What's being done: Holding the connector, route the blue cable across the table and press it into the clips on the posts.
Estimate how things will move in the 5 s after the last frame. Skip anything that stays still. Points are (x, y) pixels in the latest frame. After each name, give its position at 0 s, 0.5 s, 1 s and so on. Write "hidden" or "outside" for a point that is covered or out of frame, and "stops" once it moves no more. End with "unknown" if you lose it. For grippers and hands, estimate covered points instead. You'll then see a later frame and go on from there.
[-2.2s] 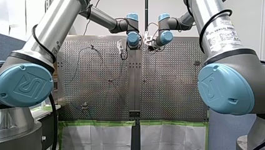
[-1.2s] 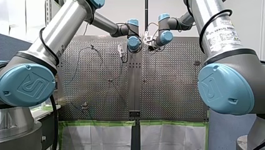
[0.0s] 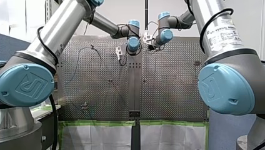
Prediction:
blue cable with connector: (106, 67) (106, 67) (106, 66) (107, 68) (108, 69) (111, 71) (112, 72) (114, 73) (116, 73) stops
robot's left gripper: (133, 52) (132, 44) (134, 47) (135, 55) (137, 73) (136, 80) (140, 81) (139, 83) (135, 81) stops
robot's right gripper: (149, 48) (150, 47) (151, 46) (151, 55) (153, 62) (153, 74) (157, 79) (158, 79) (160, 81) (162, 78) (164, 78)

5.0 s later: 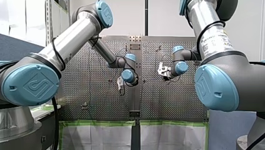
robot's left gripper: (136, 82) (137, 82) (139, 78) (145, 79) (154, 75) (153, 83) (155, 83) (157, 79) (157, 82) (155, 84) (155, 84)
robot's right gripper: (164, 78) (164, 79) (165, 81) (167, 81) (168, 81) (170, 81) stops

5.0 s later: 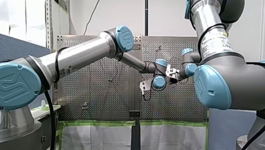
blue cable with connector: (118, 73) (118, 72) (118, 71) (119, 70) (119, 68) stops
robot's left gripper: (155, 84) (155, 82) (156, 78) (156, 70) (155, 55) (153, 45) (154, 52) (154, 51) (155, 50) (154, 48) (153, 53)
robot's right gripper: (170, 81) (170, 81) (170, 73) (171, 61) (172, 48) (171, 48) (172, 47) (172, 46) (171, 46) (172, 47) (174, 46)

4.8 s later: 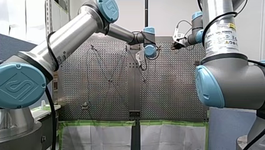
robot's left gripper: (153, 53) (155, 53) (155, 54) (160, 51) (152, 42) (146, 39) (145, 31) (148, 28) (151, 40) (146, 66) (141, 88)

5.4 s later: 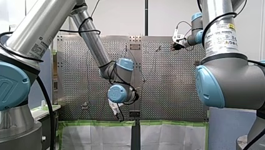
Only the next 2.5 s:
robot's left gripper: (136, 94) (130, 100) (126, 102) stops

